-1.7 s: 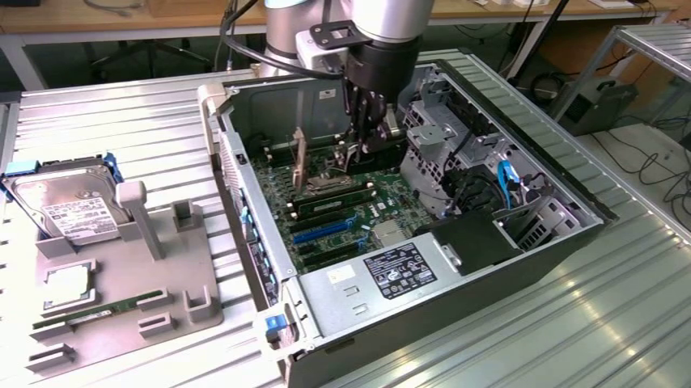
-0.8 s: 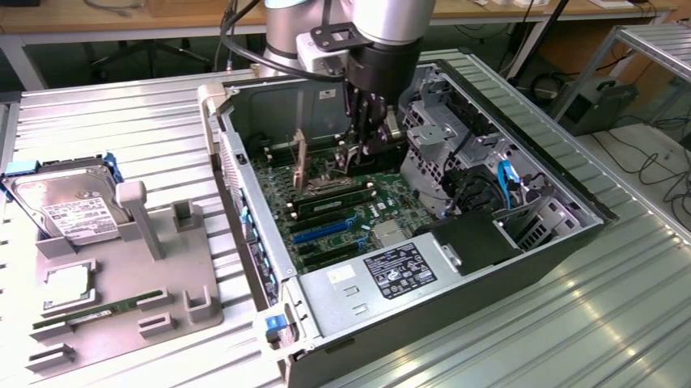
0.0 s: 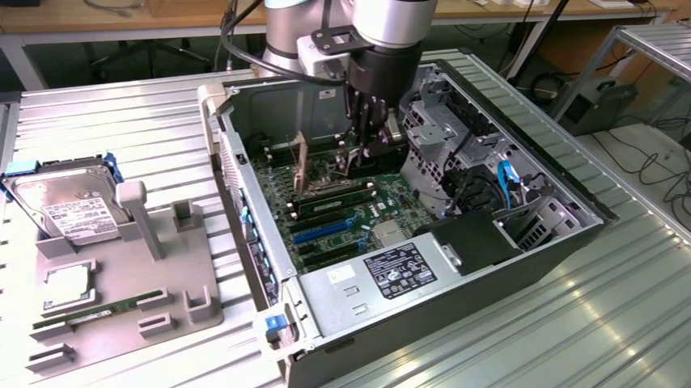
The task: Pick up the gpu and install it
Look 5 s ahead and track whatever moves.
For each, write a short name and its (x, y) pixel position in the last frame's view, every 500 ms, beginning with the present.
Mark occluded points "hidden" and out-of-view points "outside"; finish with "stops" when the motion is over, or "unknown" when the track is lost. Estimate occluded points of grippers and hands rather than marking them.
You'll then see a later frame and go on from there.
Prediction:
graphics card: (353, 165) (353, 166) (354, 167) (354, 168) (355, 169) (355, 171) (355, 173) (355, 175) stops

